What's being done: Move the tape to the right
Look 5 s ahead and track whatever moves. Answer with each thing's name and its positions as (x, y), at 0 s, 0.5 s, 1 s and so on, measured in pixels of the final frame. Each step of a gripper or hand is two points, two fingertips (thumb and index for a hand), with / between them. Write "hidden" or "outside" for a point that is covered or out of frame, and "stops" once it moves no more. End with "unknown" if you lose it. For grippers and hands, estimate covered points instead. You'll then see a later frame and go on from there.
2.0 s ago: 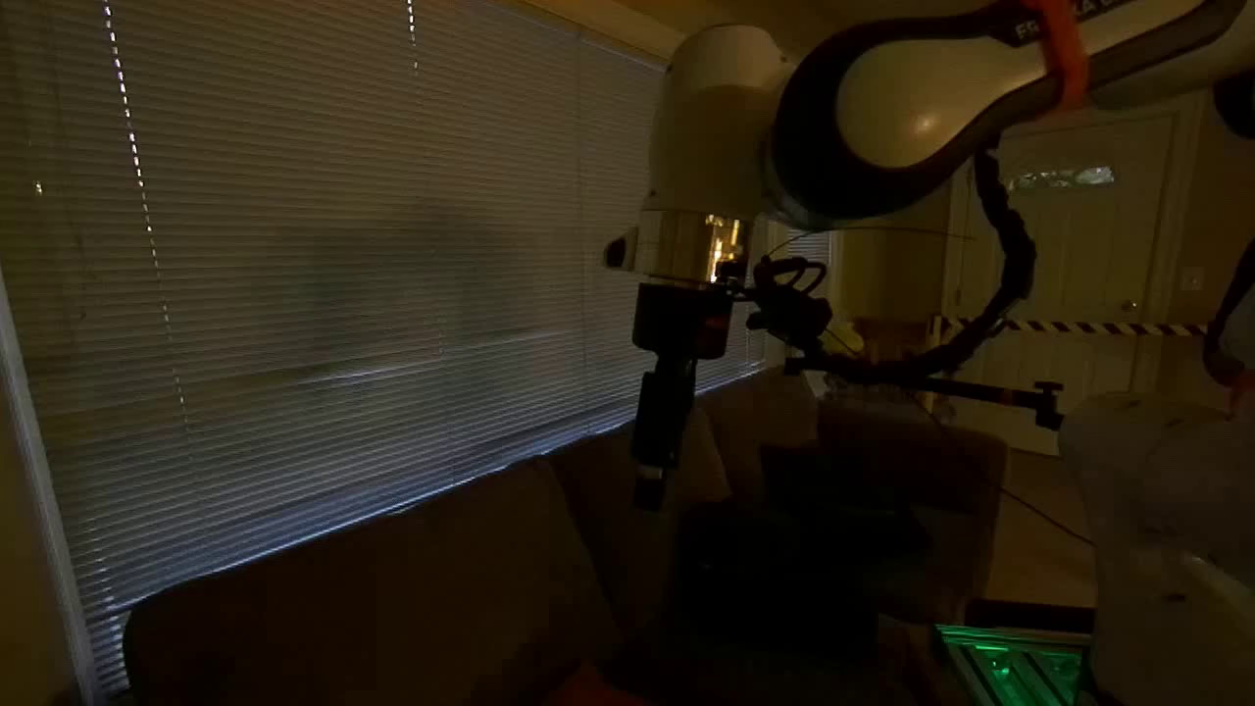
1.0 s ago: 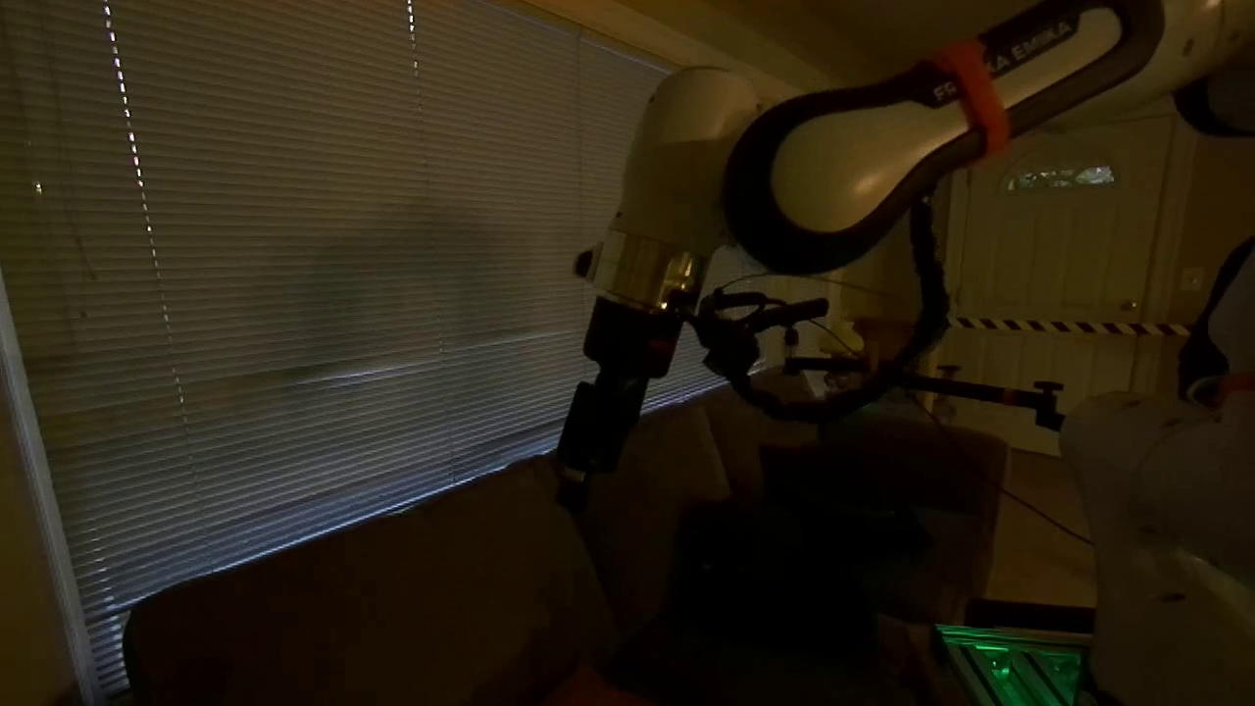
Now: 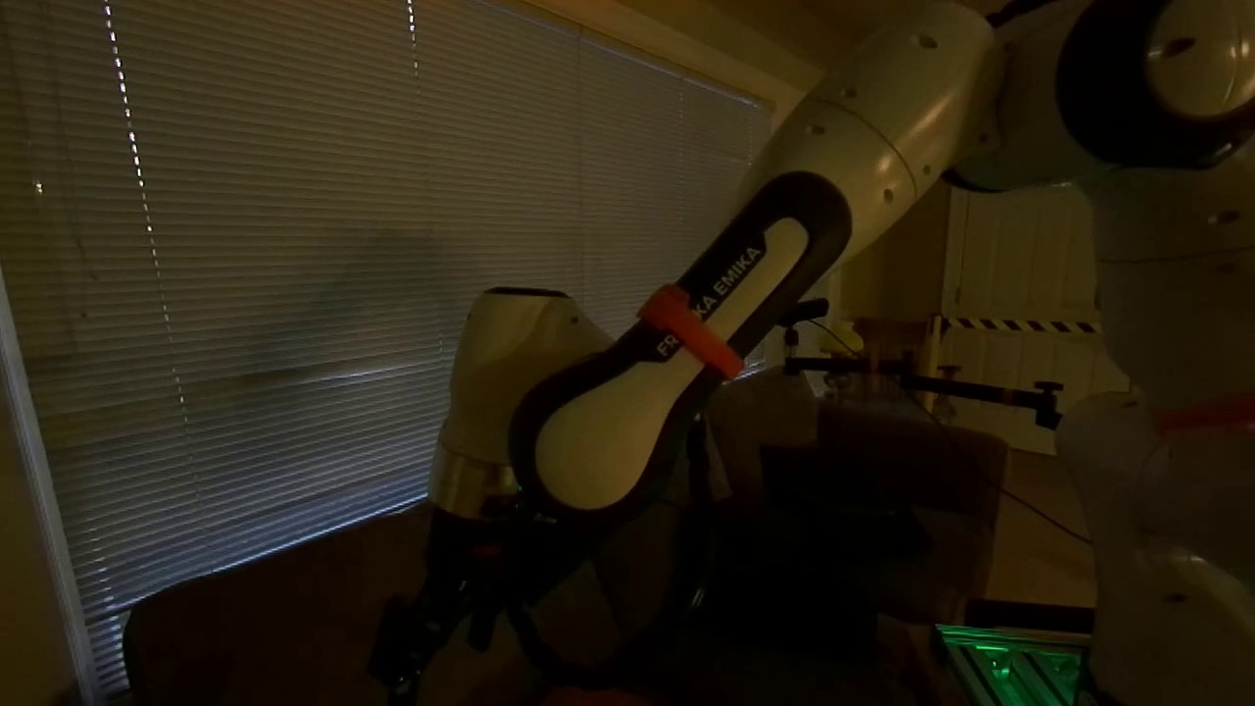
human hand: outside outside outside outside (1160, 303)/(1138, 317) (1157, 318)/(1137, 332) (1157, 336)/(1139, 348) (1158, 331)/(1139, 344) (1183, 304)/(1163, 318) (1186, 260)/(1165, 276) (1170, 217)/(1148, 234)
gripper: (476, 646)/outside (486, 678)/outside outside outside outside outside outside outside outside outside outside

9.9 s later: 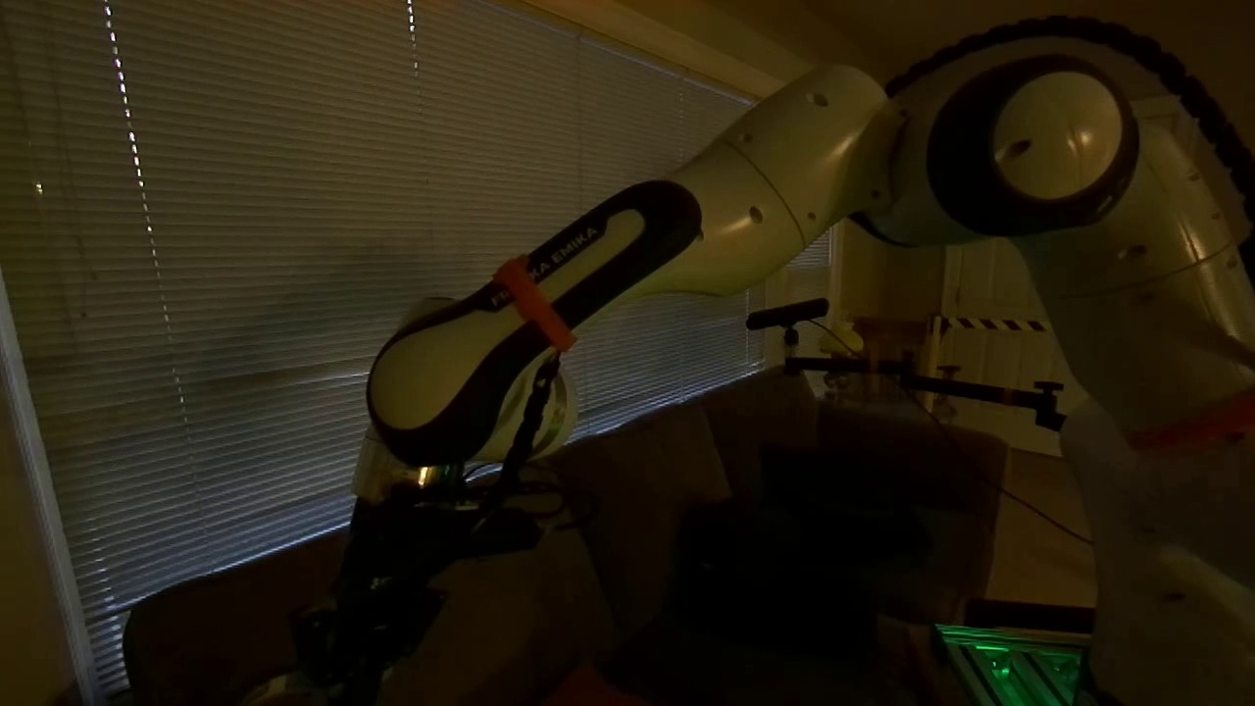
roll of tape: (292, 700) (292, 700) (311, 681) (307, 671) (304, 671) (300, 676) (291, 694) hidden hidden hidden hidden
gripper: outside outside (379, 691)/(360, 698) (370, 676)/(351, 682) (366, 683)/(349, 688) (365, 682)/(348, 687) (353, 704)/outside outside outside outside outside

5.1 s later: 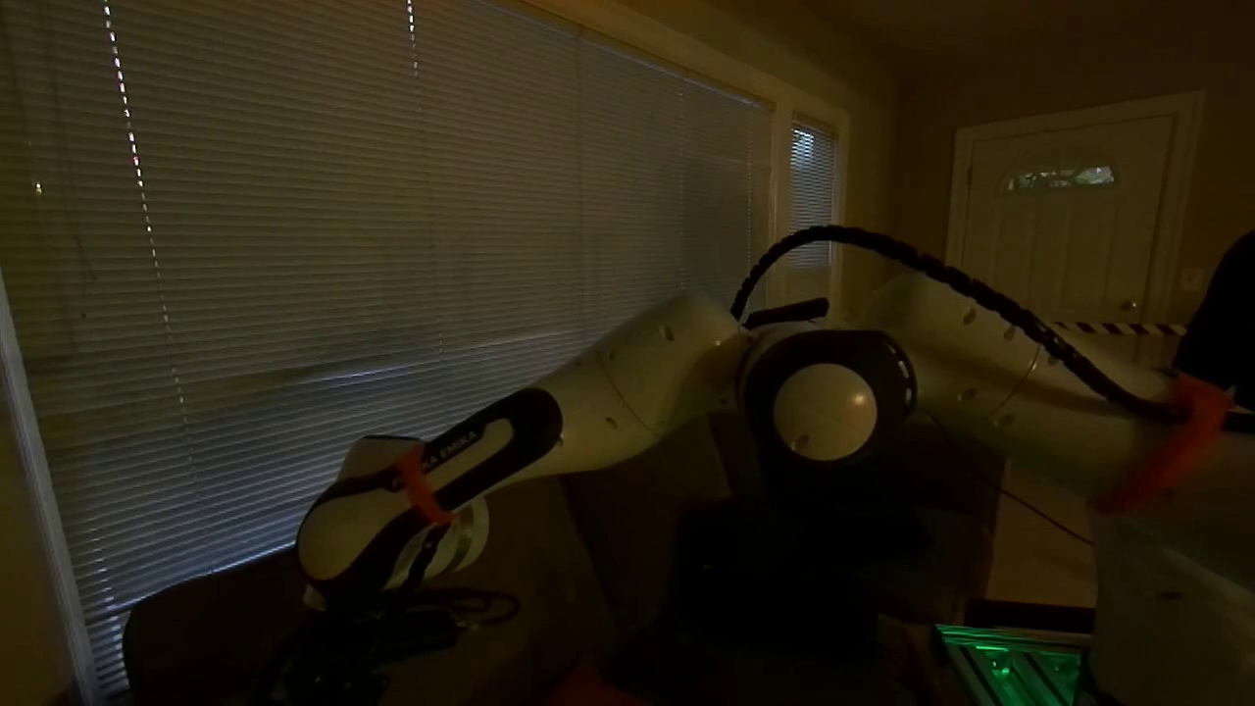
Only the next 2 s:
gripper: outside outside outside outside (403, 629)/(324, 656)

